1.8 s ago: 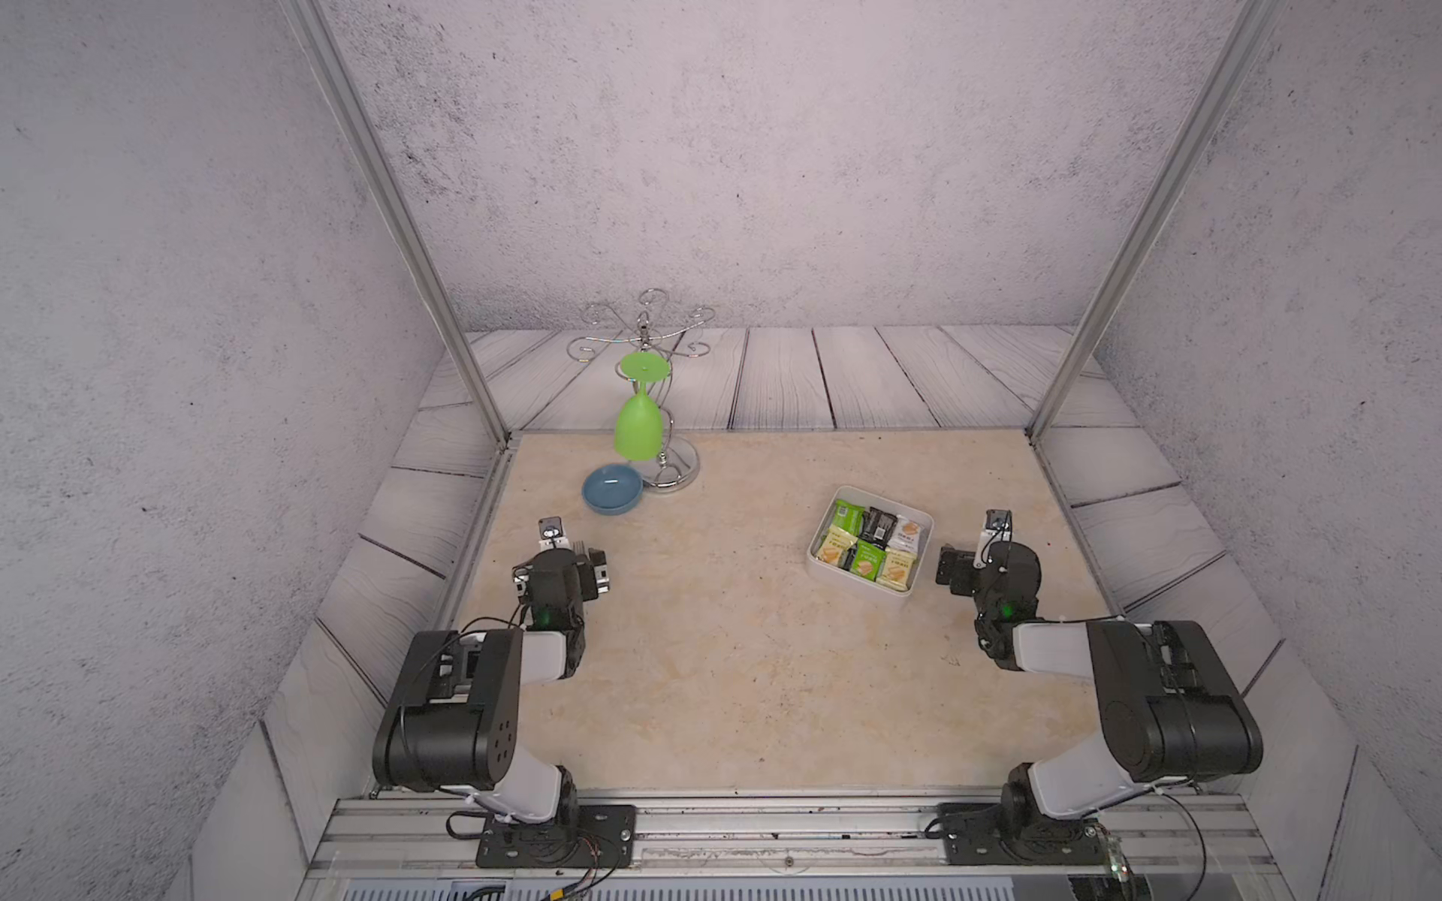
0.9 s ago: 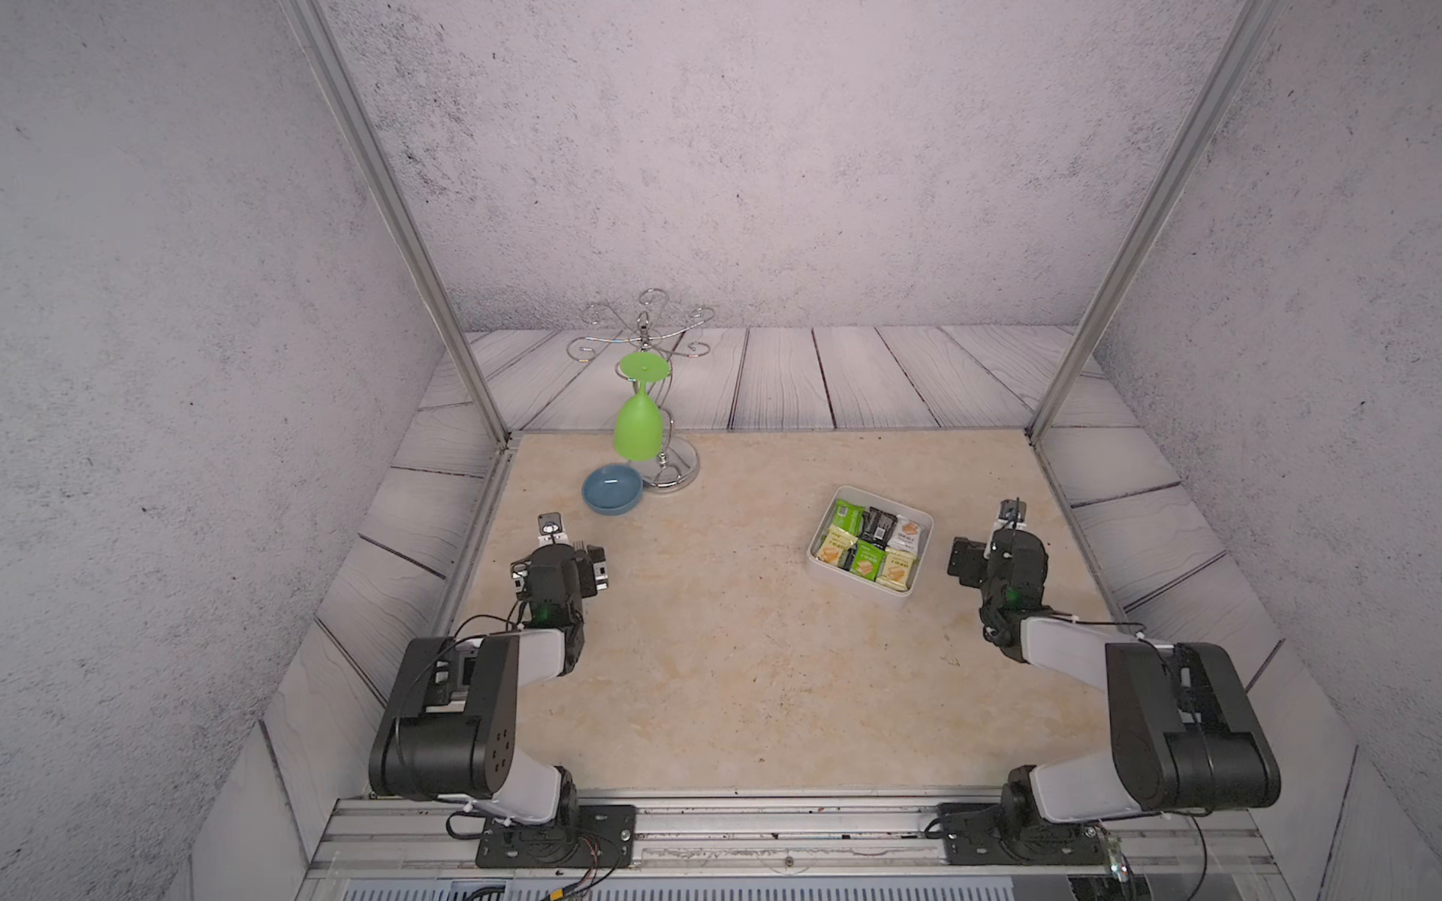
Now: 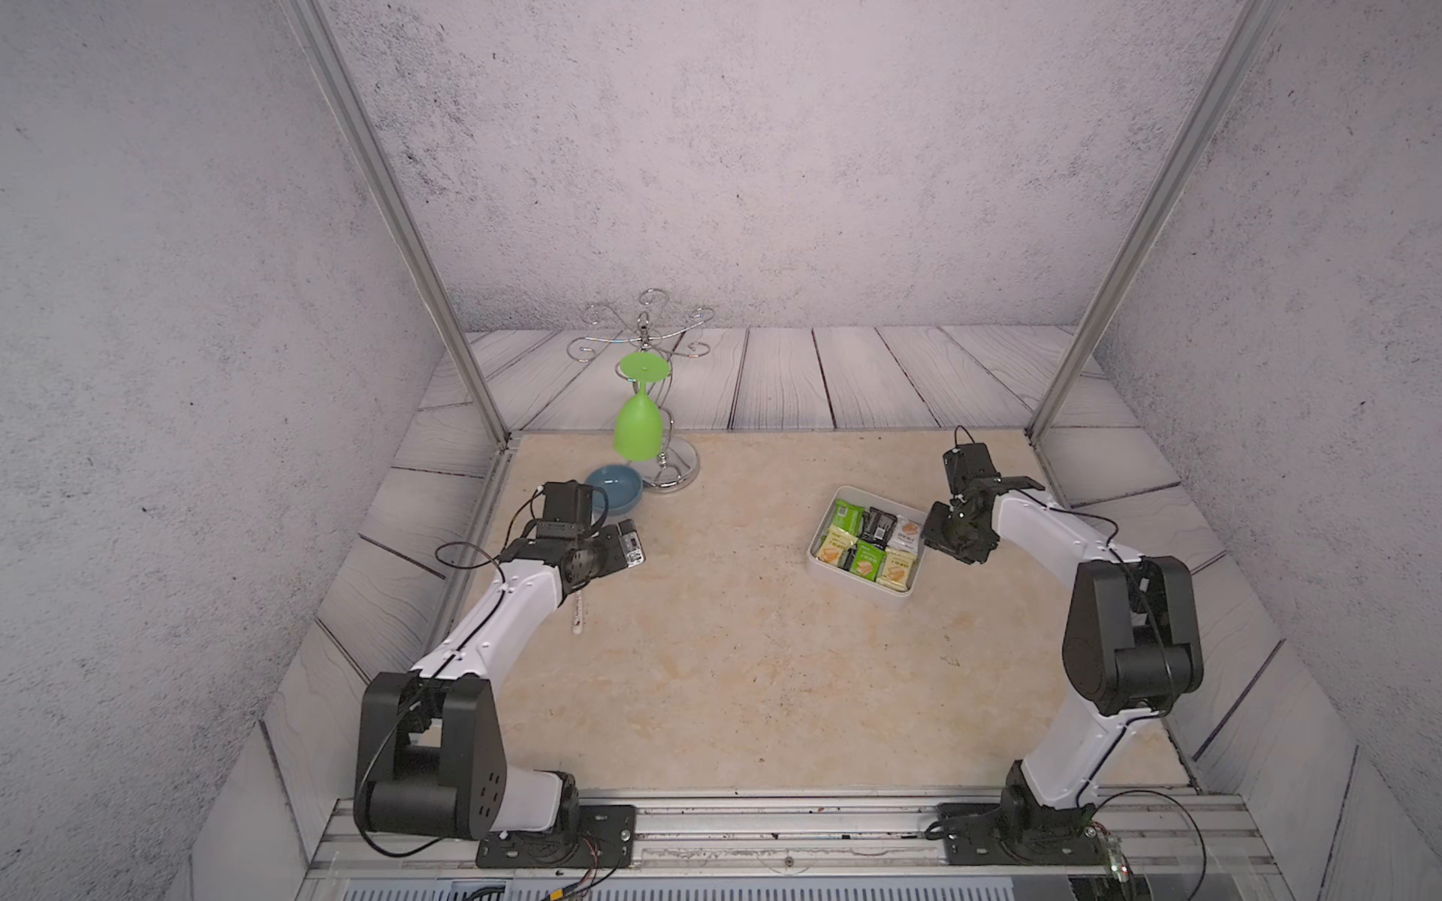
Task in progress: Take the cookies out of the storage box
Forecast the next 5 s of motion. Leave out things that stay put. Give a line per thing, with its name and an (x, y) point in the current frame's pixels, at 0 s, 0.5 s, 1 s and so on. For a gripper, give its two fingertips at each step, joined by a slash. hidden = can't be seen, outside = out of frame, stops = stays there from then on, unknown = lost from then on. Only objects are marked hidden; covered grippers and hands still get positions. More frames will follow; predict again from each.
white storage box: (870, 543) (870, 543) (870, 545) (859, 561) (840, 610) (830, 633) stops
black cookie packet: (879, 525) (879, 525) (877, 527) (862, 540) (836, 586) (824, 609) stops
white cookie packet: (908, 534) (908, 534) (906, 536) (893, 542) (868, 583) (855, 605) stops
robot's left gripper: (585, 564)/(637, 544) (598, 591)/(649, 571) (598, 592)/(650, 572) (603, 588)/(653, 568) (619, 580)/(668, 562) (630, 583)/(680, 566) (639, 589)/(687, 571) stops
robot's right gripper: (933, 542)/(951, 550) (920, 545)/(936, 552) (921, 552)/(925, 554) (914, 558)/(915, 559) (888, 605)/(890, 605) (878, 619)/(888, 618) (852, 579)/(885, 579) (834, 594)/(865, 592) stops

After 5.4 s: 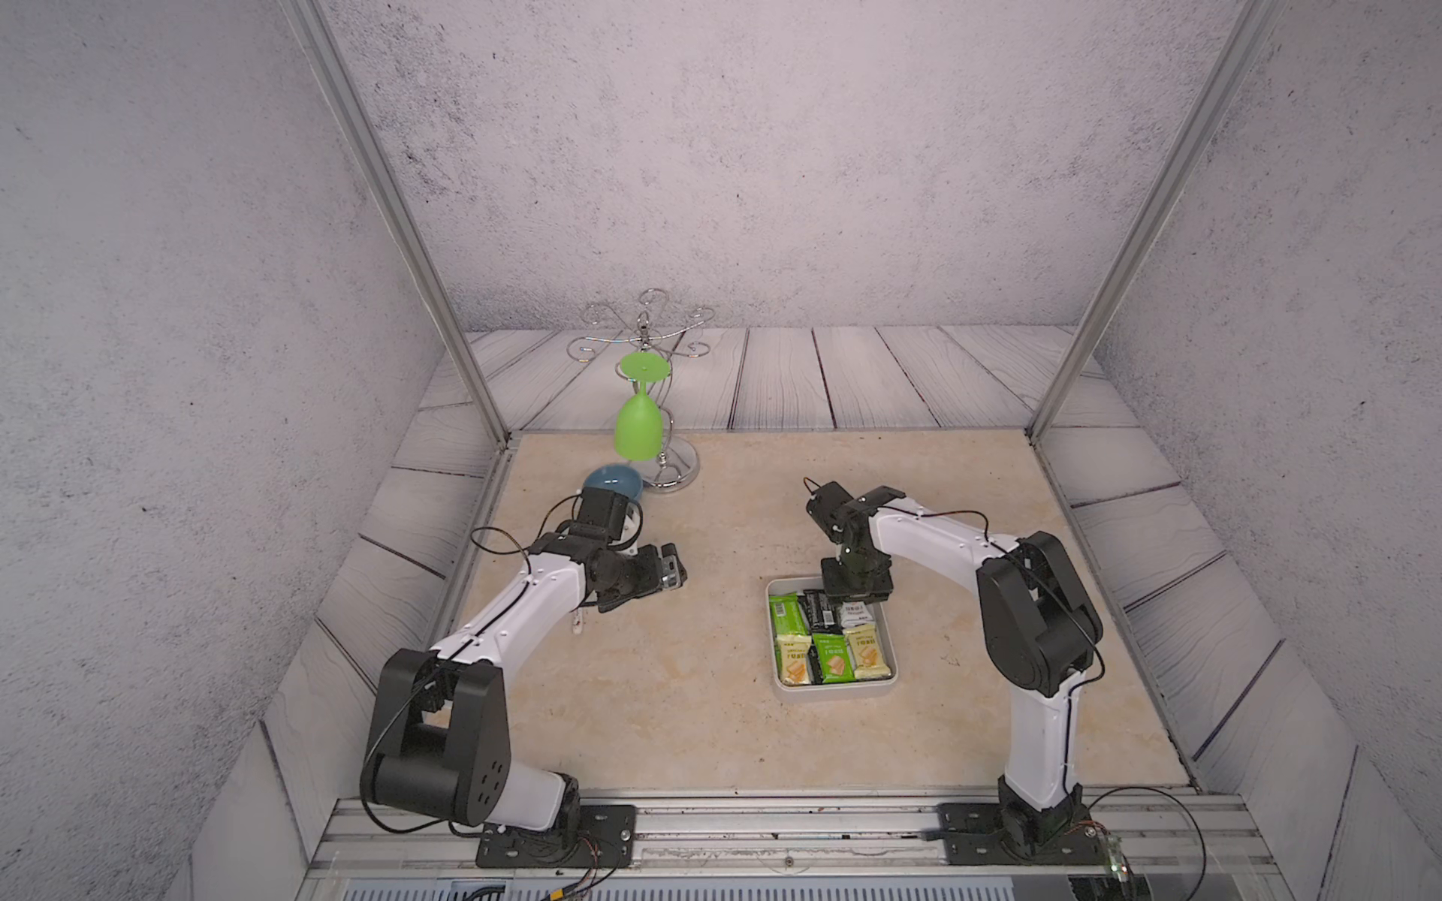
black cookie packet: (822, 610) (822, 610) (822, 610) (822, 610) (822, 610) (822, 610) (823, 610) (824, 610) (839, 593) (856, 572) (908, 547)
robot's right gripper: (837, 604)/(864, 602) (838, 604)/(861, 602) (844, 601)/(865, 600) (843, 603)/(864, 603) (826, 600)/(856, 599) (806, 607)/(837, 606) (805, 609)/(836, 608) (808, 609)/(832, 607) (812, 600)/(835, 599) (839, 564)/(863, 562) (892, 541)/(915, 543)

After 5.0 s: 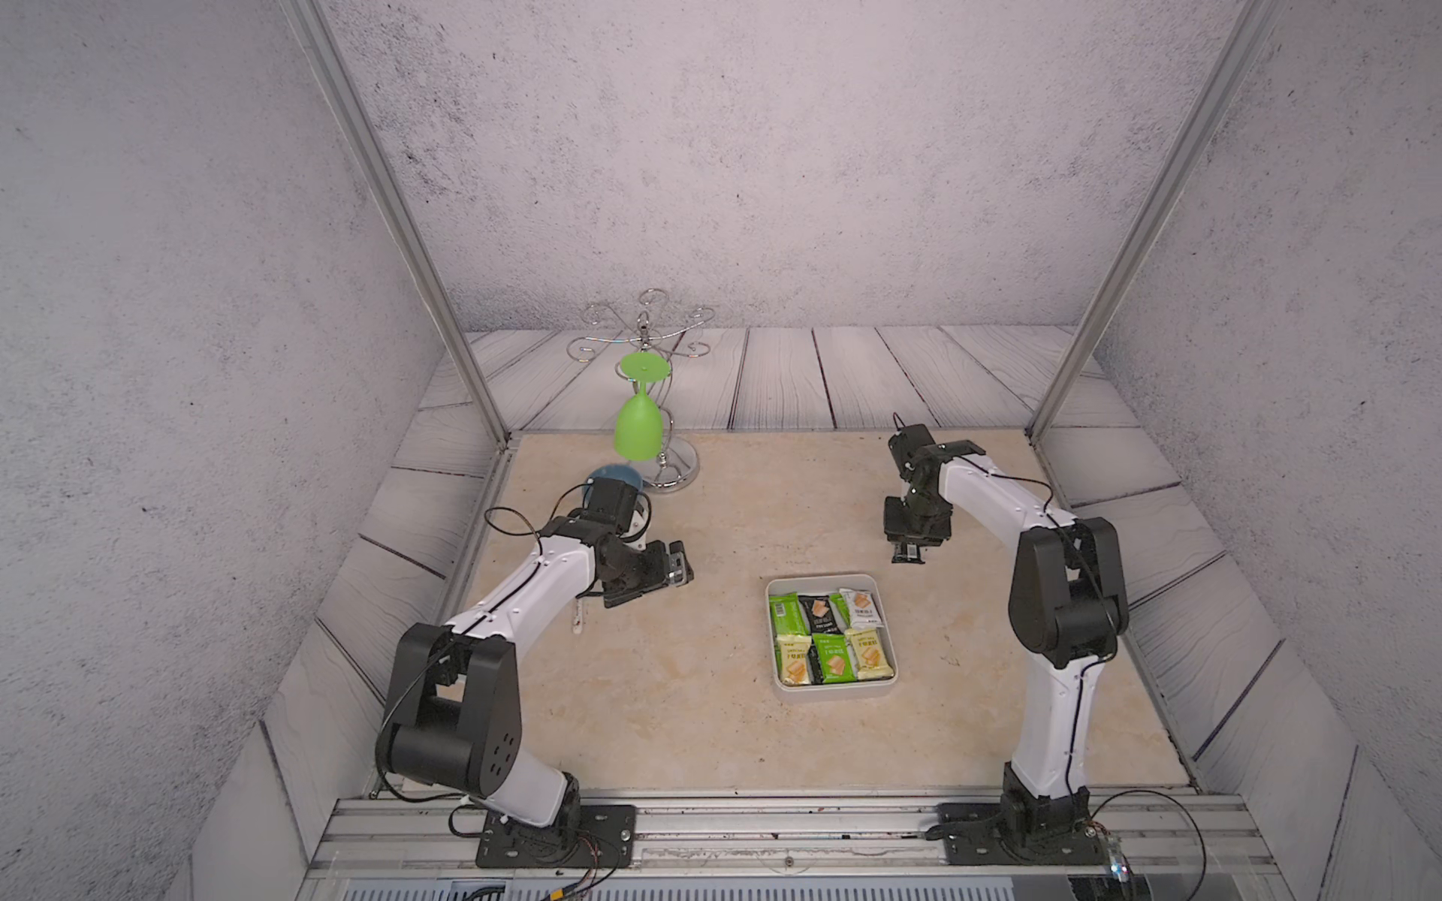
robot's right gripper: (892, 541)/(915, 543) (889, 539)/(910, 542) (884, 533)/(916, 537) (857, 581)/(891, 581) (831, 601)/(863, 600) (827, 608)/(858, 606) (807, 609)/(838, 607) (830, 600)/(864, 595) stops

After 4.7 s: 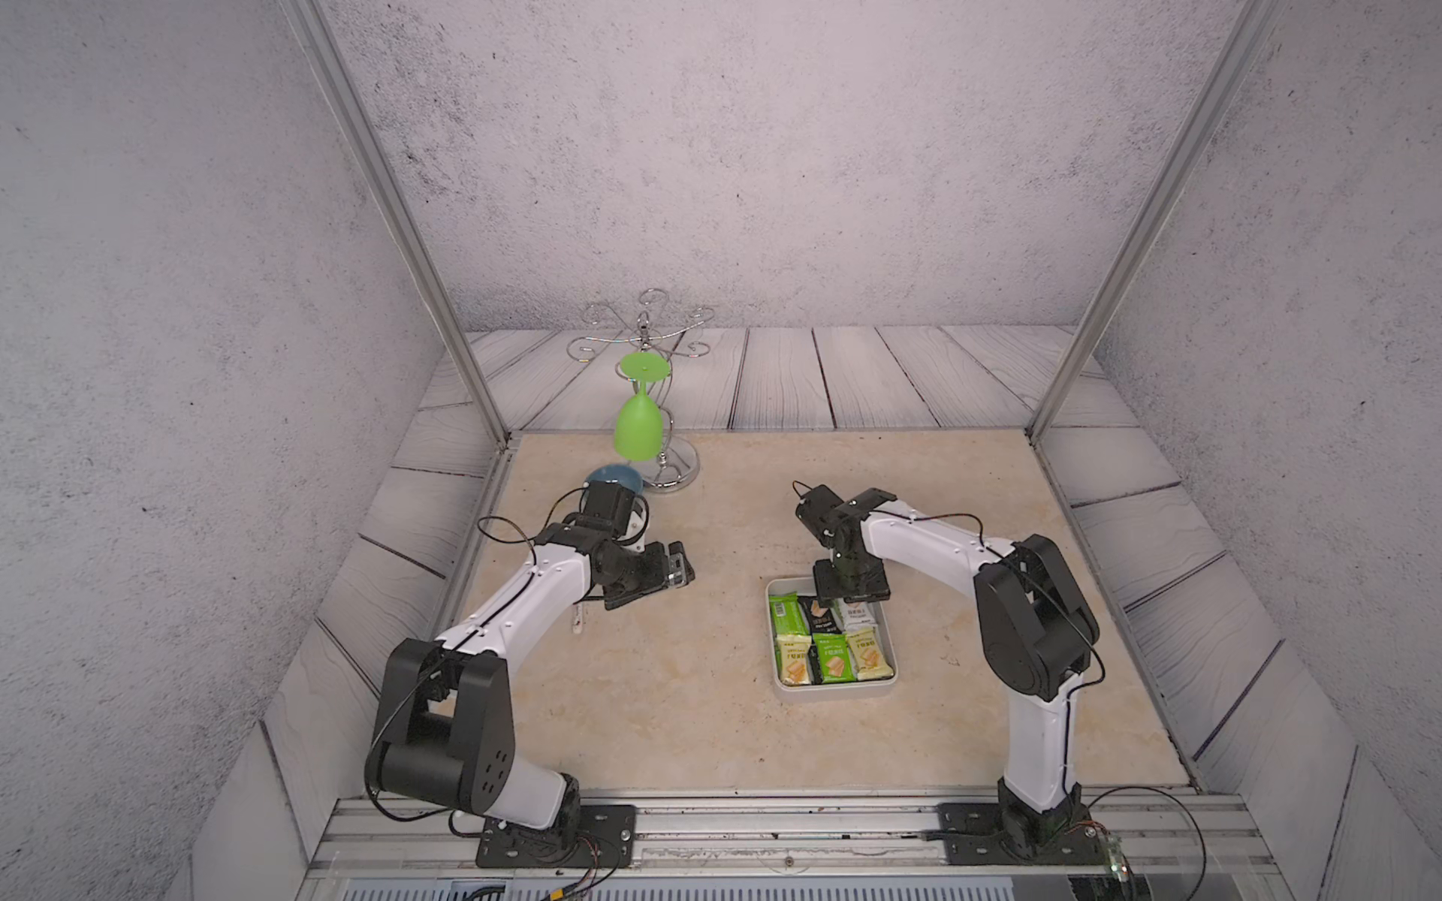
white cookie packet: (856, 613) (856, 613) (852, 608) (850, 608) (852, 609) (852, 605) (854, 597) (855, 595) (849, 601) (851, 594) (884, 547)
robot's right gripper: (830, 603)/(868, 599) (829, 605)/(864, 602) (820, 610)/(853, 610) (830, 607)/(851, 607) (839, 605)/(853, 605) (844, 604)/(855, 603) (846, 597)/(857, 597) (843, 589)/(854, 588) (837, 597)/(849, 597) (839, 596)/(849, 595) (862, 535)/(872, 537)

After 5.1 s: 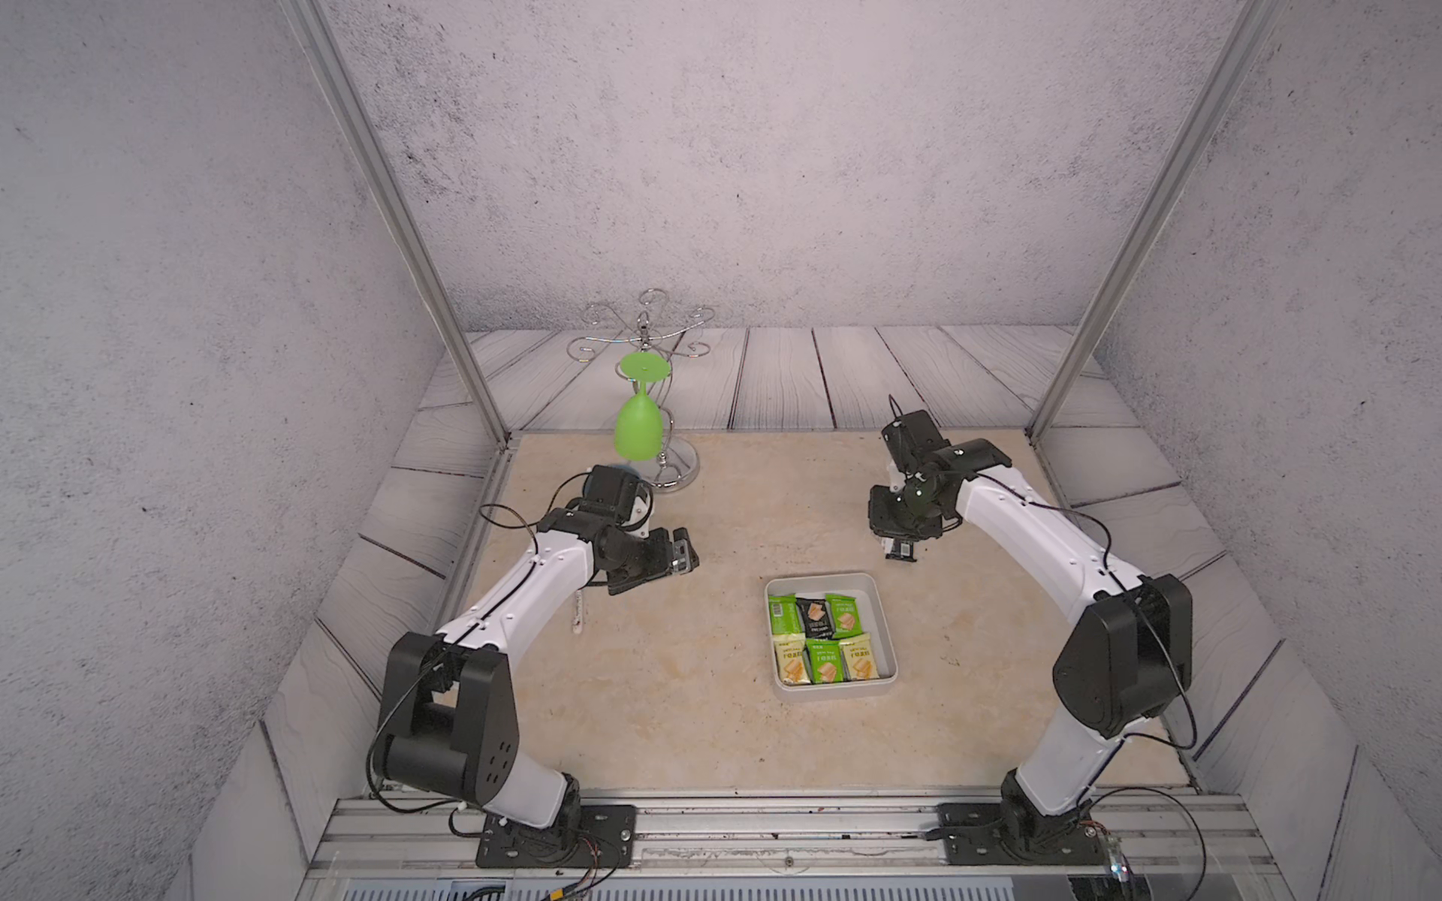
white cookie packet: (892, 536) (953, 534) (945, 537) (942, 557) (944, 560) (944, 561) (944, 561) hidden hidden hidden hidden
robot's right gripper: (878, 529)/(888, 531) (945, 530)/(954, 532) (933, 525)/(941, 529) (928, 552)/(947, 561) (946, 546)/(977, 559) (904, 559)/(939, 569) (833, 590)/(868, 593) (831, 606)/(866, 604) stops

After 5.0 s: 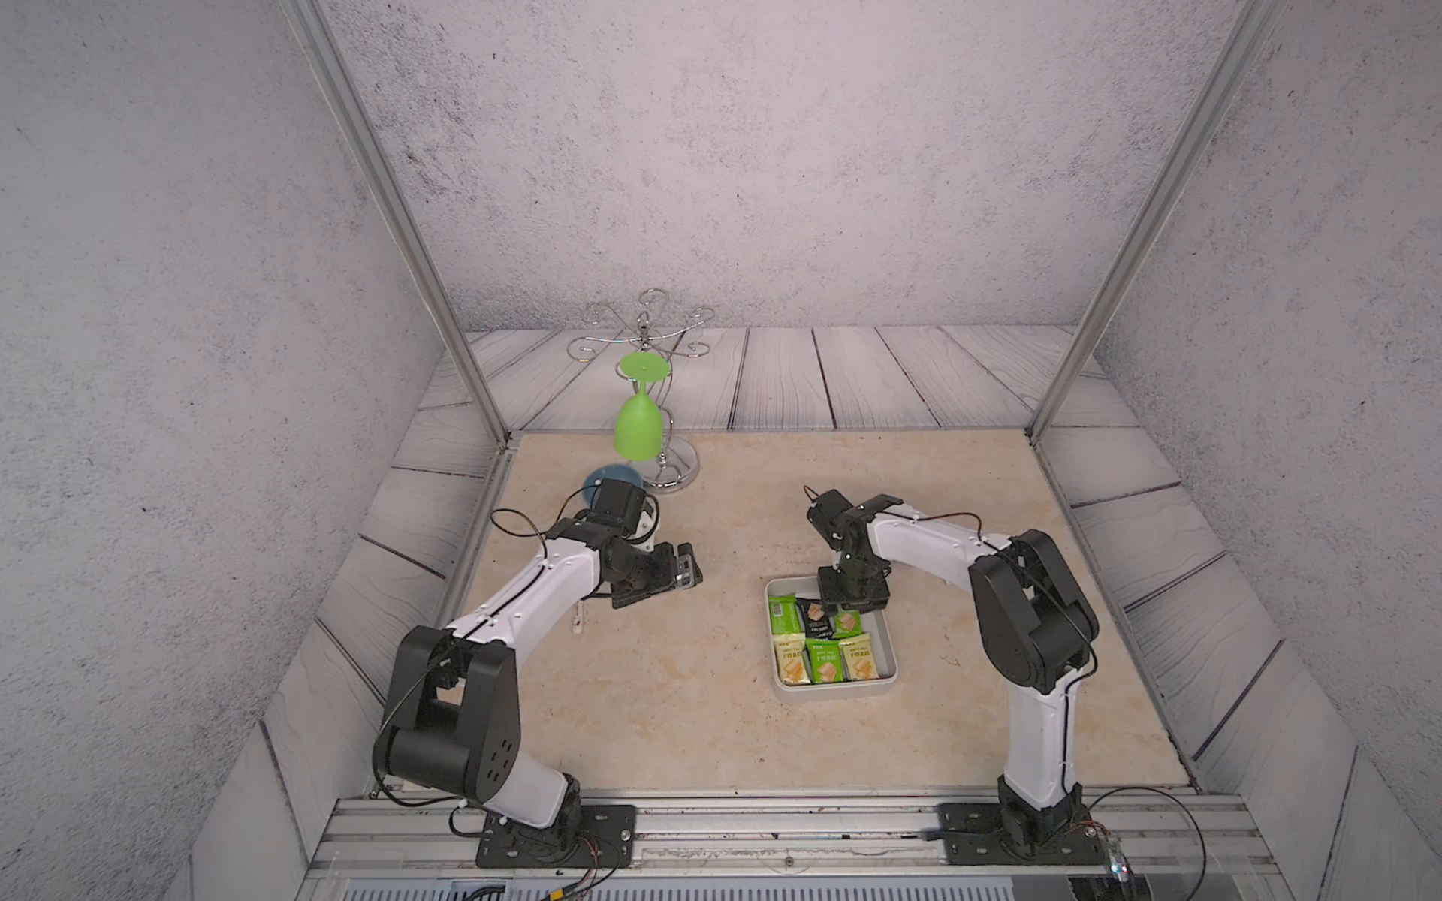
green cookie packet: (847, 617) (849, 619) (847, 599) (844, 565) (852, 529) (866, 539) (872, 550) (874, 547) (874, 547) hidden hidden
robot's right gripper: (830, 614)/(860, 611) (833, 614)/(855, 612) (835, 601)/(858, 599) (830, 564)/(853, 562) (840, 519)/(862, 518) (861, 530)/(881, 530) (861, 541)/(882, 541) (859, 529)/(890, 529) (852, 555)/(885, 558) (823, 605)/(856, 603) (802, 606)/(833, 602)

